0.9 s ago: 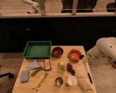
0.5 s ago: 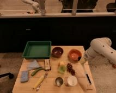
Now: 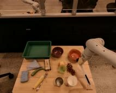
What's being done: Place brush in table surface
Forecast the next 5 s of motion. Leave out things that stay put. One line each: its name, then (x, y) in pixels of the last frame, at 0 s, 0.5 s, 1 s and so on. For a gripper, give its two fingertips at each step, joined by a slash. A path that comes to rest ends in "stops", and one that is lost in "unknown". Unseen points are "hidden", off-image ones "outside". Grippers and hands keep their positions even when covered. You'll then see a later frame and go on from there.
white brush with black grip and bristles: (83, 71) (82, 72) (81, 73) stops
robot's right gripper: (81, 63)/(81, 62) (80, 64)/(81, 64) (78, 65)/(79, 65) (78, 66)/(79, 65) (78, 66)/(78, 66) (78, 66)/(79, 66) (78, 66)/(79, 66) (78, 66)/(79, 66) (78, 66)/(79, 66) (77, 67)/(80, 66) (75, 68)/(83, 64)

